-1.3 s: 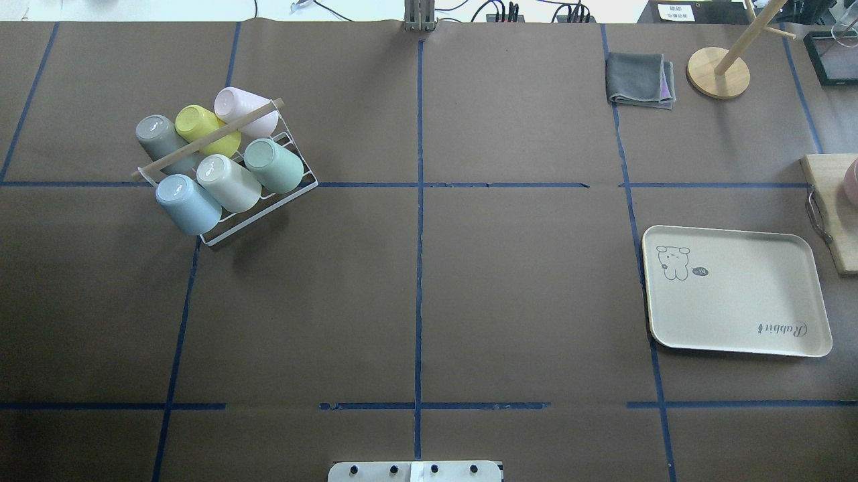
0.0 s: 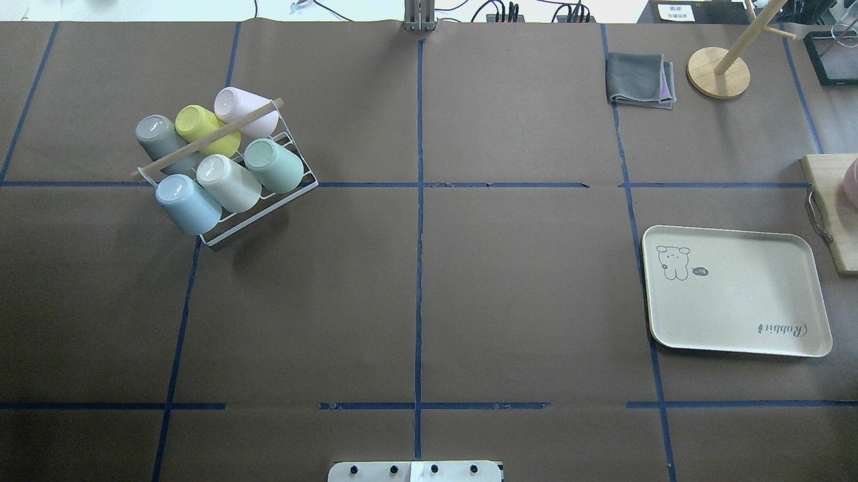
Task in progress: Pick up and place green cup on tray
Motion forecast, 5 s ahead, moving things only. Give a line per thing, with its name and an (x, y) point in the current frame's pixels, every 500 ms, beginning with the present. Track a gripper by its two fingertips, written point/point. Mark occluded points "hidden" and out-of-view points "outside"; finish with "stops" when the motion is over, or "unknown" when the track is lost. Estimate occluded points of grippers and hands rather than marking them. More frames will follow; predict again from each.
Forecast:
cream rabbit tray: (736, 291) (736, 291) (736, 291) (736, 291) (736, 291) (736, 291) (737, 291) (739, 294) (711, 291) (630, 260) (548, 262)
robot's right gripper: outside outside (848, 243)/outside (807, 257)/(855, 258) (802, 278)/(847, 279) (805, 295)/(847, 295) (811, 299)/(834, 299) (822, 299)/(825, 299) (796, 283)/(798, 283) (717, 256)/(719, 256) (614, 254)/(616, 255)

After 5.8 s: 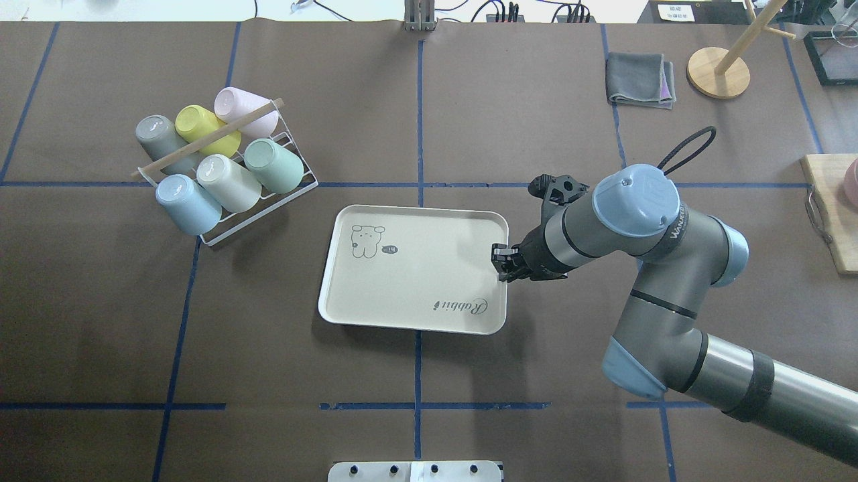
robot's left gripper: outside outside outside outside outside outside/(16, 122) (83, 59)/(125, 104) (188, 91)/(221, 148) (261, 129)/(263, 188) (309, 128)/(287, 178) (303, 138)/(269, 180)
robot's right gripper: (504, 275)/(506, 276) (494, 284)/(497, 285) (501, 280)/(504, 280) (505, 279)/(514, 281) (508, 259)/(547, 269) (559, 215)/(609, 233) (634, 165)/(688, 180) (714, 149)/(773, 152) (776, 151)/(835, 150) (813, 159)/outside (821, 166)/outside

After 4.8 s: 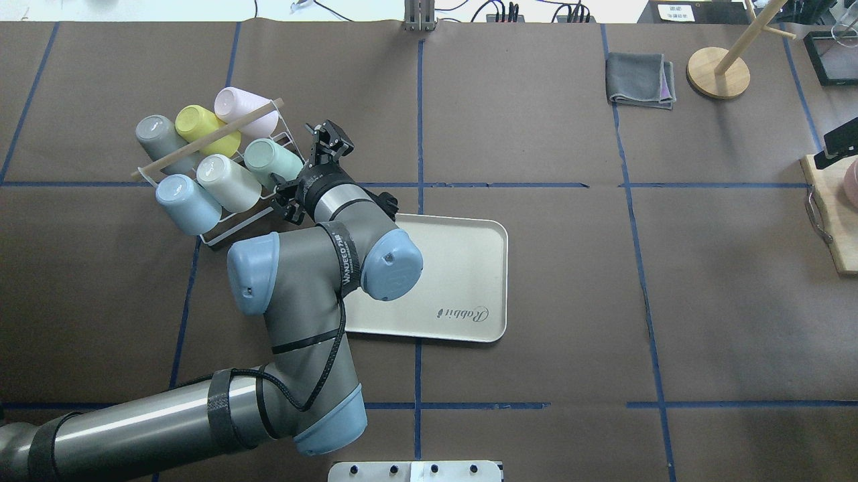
green cup: (273, 165) (273, 165) (273, 165) (273, 165) (272, 159) (276, 162) (274, 162) (272, 162) (271, 160) (265, 152) (242, 141)
robot's left gripper: (308, 132)/(277, 176) (303, 152)/(266, 190) (314, 163)/(275, 198) (313, 161)/(273, 195) (306, 147)/(267, 181) (301, 147)/(264, 180) (297, 144)/(260, 178) (292, 143)/(256, 177) (287, 143)/(256, 173) (283, 136)/(257, 162) (260, 124)/(234, 153)
robot's right gripper: (819, 164)/outside (823, 167)/outside (827, 171)/outside (826, 171)/outside (849, 165)/outside (856, 161)/outside (855, 160)/outside stops

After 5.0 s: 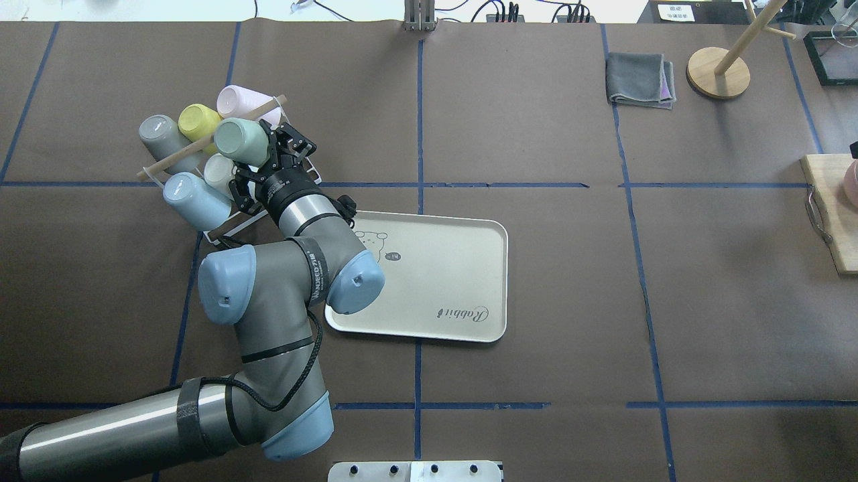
green cup: (243, 142) (239, 132) (291, 124) (358, 139) (393, 179) (411, 211) (413, 227) (418, 238) (424, 245) stops
robot's left gripper: (261, 125)/(235, 154) (251, 106)/(227, 141) (295, 103)/(301, 145) (355, 118)/(386, 150) (391, 168)/(428, 190) (396, 201)/(430, 218) (397, 218)/(430, 236) (404, 232)/(436, 250) (409, 236)/(440, 254) (407, 239)/(444, 260) (407, 240)/(444, 261)

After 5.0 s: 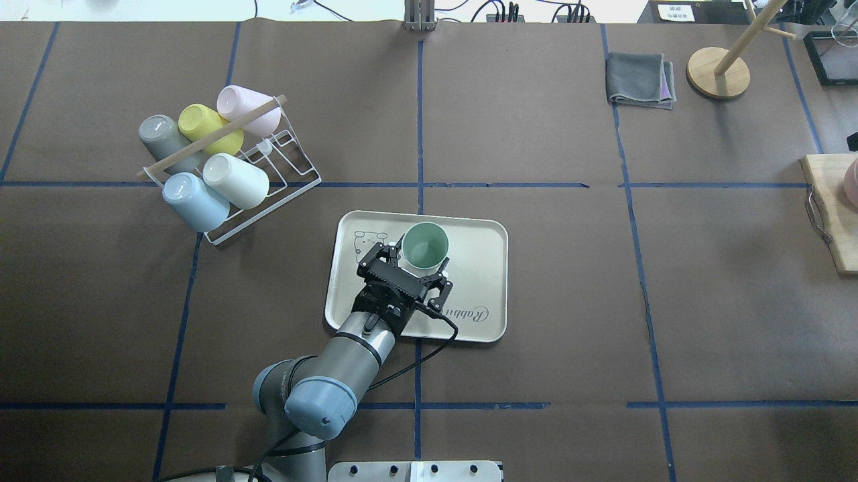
robot's left gripper: (407, 240)/(444, 261) (406, 243)/(443, 264) (405, 247)/(442, 269) (402, 245)/(445, 272) (413, 227)/(461, 258) (411, 192)/(467, 227) (366, 141)/(424, 175) (305, 78)/(366, 109) (249, 70)/(309, 96) (169, 84)/(229, 105) (55, 127)/(114, 138)
robot's right gripper: (851, 146)/outside (851, 146)/outside (851, 145)/outside (850, 143)/outside (850, 143)/outside (850, 143)/outside (851, 143)/outside (852, 142)/outside (853, 140)/outside (853, 141)/outside outside

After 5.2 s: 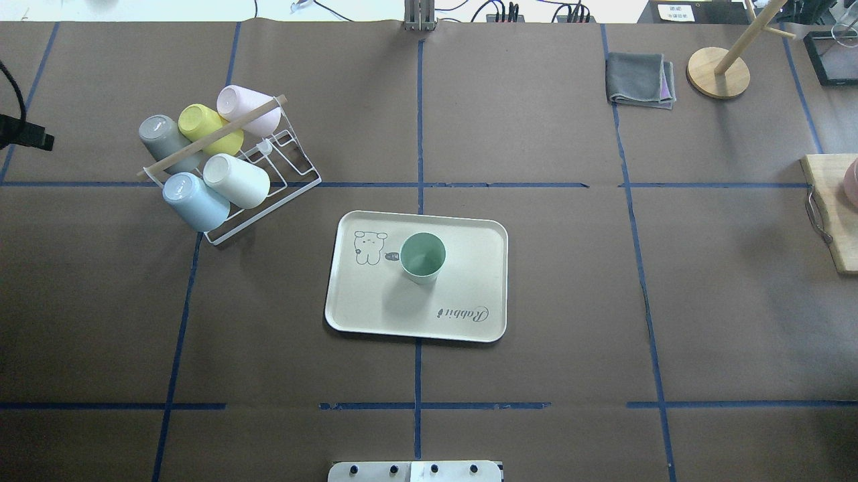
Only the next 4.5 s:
robot's left gripper: outside/(48, 143) outside outside outside outside outside outside outside outside outside

